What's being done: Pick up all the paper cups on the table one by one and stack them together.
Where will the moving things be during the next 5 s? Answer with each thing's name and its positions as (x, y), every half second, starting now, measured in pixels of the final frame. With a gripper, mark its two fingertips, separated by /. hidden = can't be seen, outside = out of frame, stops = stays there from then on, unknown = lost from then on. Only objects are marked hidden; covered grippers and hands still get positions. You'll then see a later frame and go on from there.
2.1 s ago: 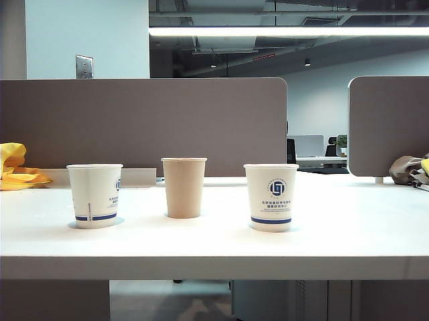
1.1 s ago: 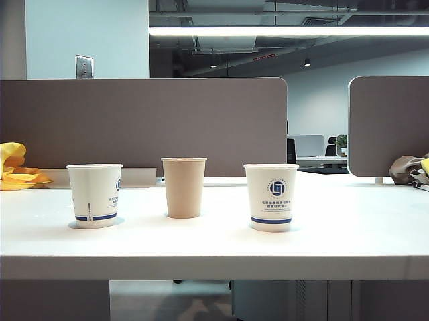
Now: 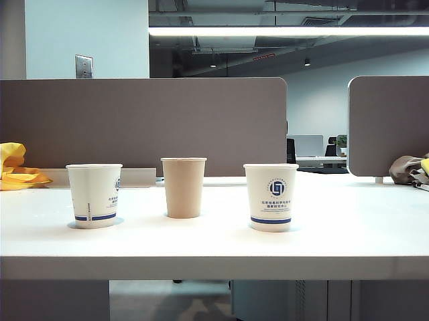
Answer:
robot's left gripper: outside outside outside outside outside outside (58, 59)/(75, 51) (65, 64)/(81, 58) (71, 97)/(87, 90) (71, 103)/(87, 96) (73, 103)/(89, 96)
robot's right gripper: outside outside outside outside outside (315, 21)/(337, 45) (303, 89)/(327, 109) (281, 125)/(304, 143) (279, 134)/(302, 149) (280, 136)/(302, 149) (290, 142)/(310, 151)

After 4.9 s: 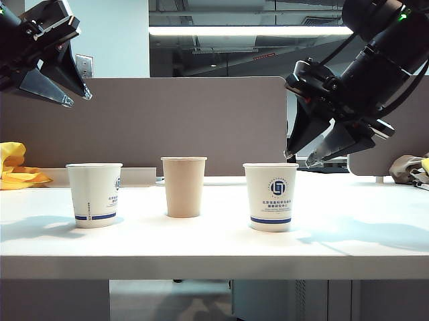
white paper cup with blue logo: (271, 197) (277, 194) (274, 193) (254, 156) (227, 130) (210, 108) (202, 109) (194, 110) (187, 119) (191, 149) (182, 179)
robot's left gripper: (73, 103)/(89, 96) (71, 106)/(88, 99) (71, 108)/(87, 100) (71, 108)/(87, 101) (70, 109)/(87, 102) (70, 109)/(86, 102) (70, 109)/(86, 102) (73, 113)/(89, 106) (101, 99)/(112, 84) stops
robot's right gripper: (290, 141)/(310, 150) (297, 158)/(309, 163) (298, 155)/(301, 156) (284, 125)/(285, 126) (237, 93)/(238, 94) (230, 61)/(231, 61) (228, 75)/(229, 76) (217, 76)/(218, 76) (209, 84)/(210, 85) (212, 108)/(213, 108) (210, 119)/(214, 121)

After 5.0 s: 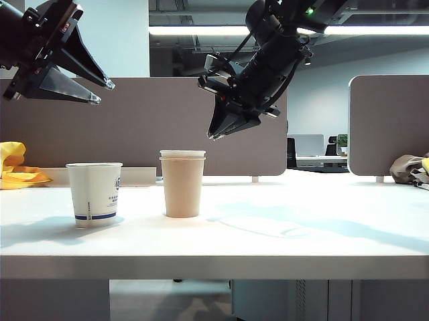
white paper cup with blue logo: (95, 195) (95, 195) (95, 195) (95, 195) (95, 195) (95, 195) (95, 195) (95, 195) (95, 194) (98, 191) (111, 164)
robot's left gripper: (100, 100)/(112, 85) (99, 100)/(111, 86) (88, 130)/(103, 119) (88, 135)/(103, 124) (75, 160)/(89, 152) (64, 138)/(79, 133) (54, 148)/(70, 143) (67, 158)/(83, 152) (68, 172)/(83, 165) (79, 168)/(80, 168) (91, 150)/(93, 150)
robot's right gripper: (210, 119)/(214, 121) (207, 106)/(216, 110) (199, 41)/(209, 48) (204, 9)/(214, 17) stops

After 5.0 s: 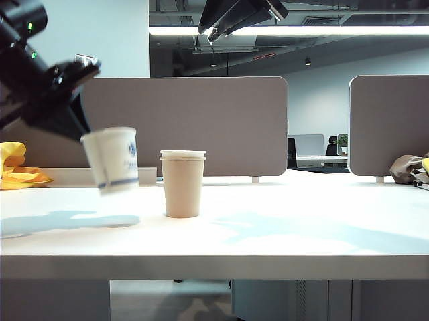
white paper cup with blue logo: (182, 180) (182, 180) (182, 180) (182, 180) (183, 180) (185, 182) (189, 182) stops
white paper cup with blue logo: (113, 160) (138, 105) (161, 95) (170, 109) (174, 129) (178, 144) (185, 153) (191, 173) stops
brown paper cup: (182, 187) (182, 187) (182, 187) (182, 187) (183, 187) (185, 187) (190, 187) stops
robot's left gripper: (94, 143)/(95, 142) (124, 89)/(125, 89) (141, 83)/(142, 83) (150, 95)/(151, 94) (154, 113)/(155, 113) (158, 132)/(159, 132) (160, 136)/(167, 130) (155, 132)/(182, 109) (158, 124)/(175, 111) (152, 62)/(153, 62) (137, 34)/(137, 34)
robot's right gripper: (207, 11)/(216, 20) (222, 18)/(231, 26) (227, 21)/(236, 28) (227, 21)/(236, 29) (228, 21)/(237, 29) (228, 21)/(237, 29) (228, 21)/(237, 29) (227, 21)/(236, 28) (226, 21)/(239, 31) (241, 9)/(242, 10) (256, 4)/(257, 5)

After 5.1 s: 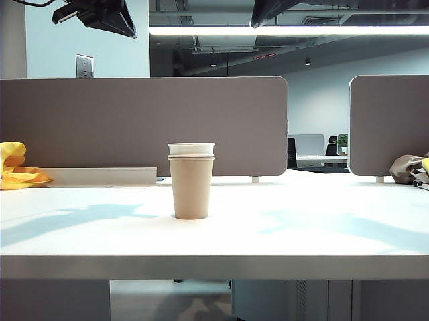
robot's left gripper: (137, 34)/(137, 34) (137, 34)/(137, 34) (136, 34)/(137, 34) outside outside outside outside outside outside outside outside
robot's right gripper: (259, 9)/(260, 9) (263, 12)/(264, 13) (262, 13)/(263, 13) outside outside outside outside outside outside outside outside

